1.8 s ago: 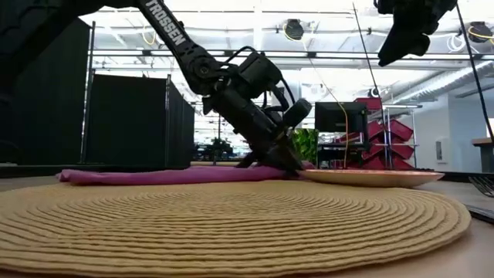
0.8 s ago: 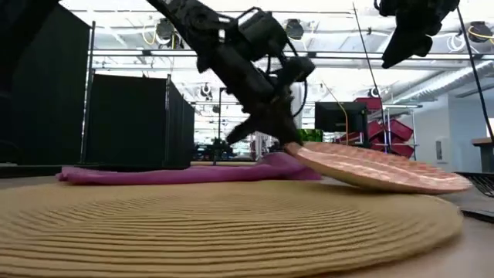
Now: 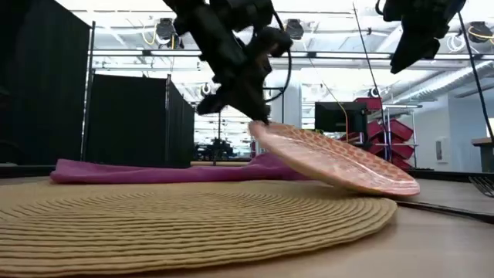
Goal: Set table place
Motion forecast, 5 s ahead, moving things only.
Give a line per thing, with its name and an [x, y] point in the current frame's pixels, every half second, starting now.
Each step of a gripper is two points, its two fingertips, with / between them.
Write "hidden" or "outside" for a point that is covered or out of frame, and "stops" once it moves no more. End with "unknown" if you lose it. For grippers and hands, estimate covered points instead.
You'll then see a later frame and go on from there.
orange patterned plate: [332, 159] [284, 181] [285, 183] [285, 185] [285, 185] [285, 185] [285, 185] [285, 185] [285, 185] [284, 185] [299, 185]
round woven placemat: [147, 225] [110, 227] [110, 227] [110, 227] [110, 227] [110, 227] [110, 227] [110, 227] [110, 227] [110, 227] [139, 230]
left gripper: [268, 124]/[262, 126] [203, 146]/[198, 144] [205, 143]/[200, 142] [192, 117]/[188, 117] [181, 63]/[177, 66] [178, 44]/[173, 51] [188, 78]/[177, 89] [199, 113]/[182, 128] [202, 145]/[186, 166] [206, 167]/[182, 176] [231, 173]/[207, 179]
right gripper: [391, 65]/[392, 73] [391, 65]/[392, 73] [387, 61]/[386, 70] [377, 52]/[375, 65] [363, 37]/[359, 56] [354, 31]/[349, 54] [350, 37]/[346, 61] [346, 42]/[344, 68] [344, 46]/[343, 72] stops

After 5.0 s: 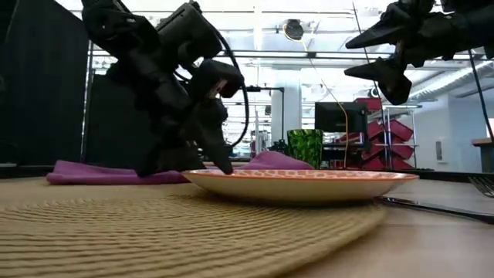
orange patterned plate: [299, 185] [324, 182] [256, 168] [190, 157] [127, 162] [83, 173] [58, 196] [58, 196] [58, 196] [58, 196] [66, 196]
round woven placemat: [139, 230] [165, 232] [157, 232] [150, 232] [141, 232] [136, 233] [114, 233] [114, 233] [114, 233] [114, 233] [120, 233]
left gripper: [231, 173]/[207, 179] [240, 171]/[230, 177] [201, 139]/[194, 144] [161, 114]/[155, 118] [111, 117]/[107, 120] [66, 125]/[65, 127] [19, 117]/[15, 133] [171, 23]/[160, 43] [174, 9]/[164, 16] [176, 1]/[166, 0] [175, 1]/[166, 0]
right gripper: [345, 46]/[343, 73] [345, 46]/[343, 73] [347, 47]/[345, 74] [349, 49]/[346, 77] [348, 57]/[345, 86] [340, 63]/[339, 92] [340, 56]/[337, 86] [321, 51]/[319, 73] [287, 121]/[290, 130] [268, 168]/[273, 169] [273, 178]/[279, 179]

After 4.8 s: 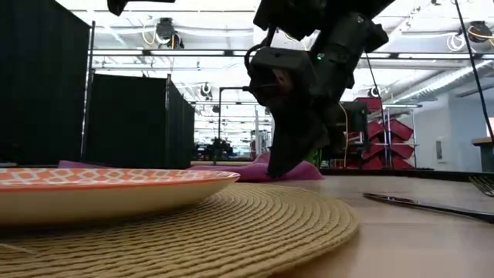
orange patterned plate: [58, 196] [79, 195] [100, 193] [160, 190] [199, 189] [224, 188] stops
round woven placemat: [114, 233] [128, 233] [141, 232] [187, 233] [210, 233] [224, 232] stops
left gripper: [175, 1]/[166, 0] [174, 0]/[166, 0] [174, 0]/[166, 0] [174, 0]/[166, 0] [170, 6]/[167, 0] [166, 14]/[168, 1] [148, 80]/[142, 95] [184, 89]/[170, 101] [183, 93]/[171, 104] [182, 97]/[171, 107] [178, 100]/[169, 109]
right gripper: [269, 176]/[275, 177] [278, 182]/[284, 182] [286, 188]/[293, 188] [314, 187]/[320, 187] [317, 151]/[325, 161] [309, 107]/[320, 130] [317, 25]/[322, 39] [296, 24]/[301, 39] [285, 45]/[289, 59] [273, 67]/[278, 80] [254, 83]/[260, 92]

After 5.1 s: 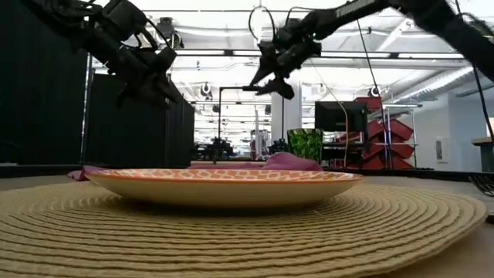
purple cloth napkin: [198, 171] [198, 171] [198, 171] [198, 171] [198, 171] [198, 171] [198, 171] [198, 171] [198, 171] [198, 171] [215, 162]
right gripper: [249, 86]/[255, 94] [250, 110]/[256, 118] [251, 134]/[257, 141] [252, 155]/[258, 160] [252, 159]/[259, 162] [252, 163]/[260, 165] [249, 161]/[257, 163] [250, 160]/[258, 164] [247, 164]/[258, 166] [246, 166]/[253, 166] [242, 141]/[245, 141]

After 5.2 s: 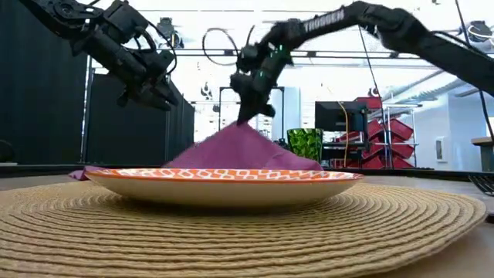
purple cloth napkin: [225, 157] [240, 145] [253, 128] [267, 130] [281, 147] [285, 150] [286, 149] [281, 137] [272, 151] [265, 153] [245, 144]
left gripper: [178, 104]/[170, 110] [176, 107]/[168, 112] [171, 65]/[166, 76] [172, 63]/[167, 78] [178, 108]/[169, 122] [191, 142]/[180, 151] [202, 163]/[188, 168] [196, 168]/[189, 168] [194, 144]/[190, 144] [191, 121]/[188, 122] [167, 83]/[163, 85]
right gripper: [238, 124]/[241, 124] [255, 95]/[260, 94] [286, 41]/[291, 40] [320, 39]/[325, 39] [351, 83]/[357, 85] [353, 80]/[360, 94] [349, 68]/[355, 92] [324, 21]/[329, 50] [371, 95]/[375, 101] [381, 119]/[389, 125] [344, 96]/[354, 113]

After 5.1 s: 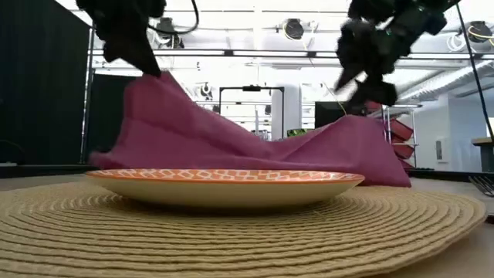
purple cloth napkin: [241, 142] [233, 141] [226, 140] [219, 141] [216, 142] [214, 144] [216, 144] [229, 142] [231, 126] [226, 101] [216, 83]
left gripper: [161, 75]/[157, 76] [135, 69]/[131, 71] [104, 68]/[101, 69] [81, 72]/[77, 73] [73, 75]/[69, 77] [69, 82]/[66, 84] [65, 81]/[61, 83] [75, 82]/[71, 84] [93, 62]/[89, 63] [116, 28]/[112, 28] [134, 0]/[130, 0]
right gripper: [335, 90]/[345, 110] [325, 103]/[341, 119] [350, 105]/[363, 123] [375, 100]/[387, 124] [397, 141]/[413, 148] [398, 151]/[413, 156] [394, 153]/[401, 153] [379, 116]/[385, 114] [359, 76]/[365, 74] [336, 34]/[341, 33] [310, 2]/[314, 3]

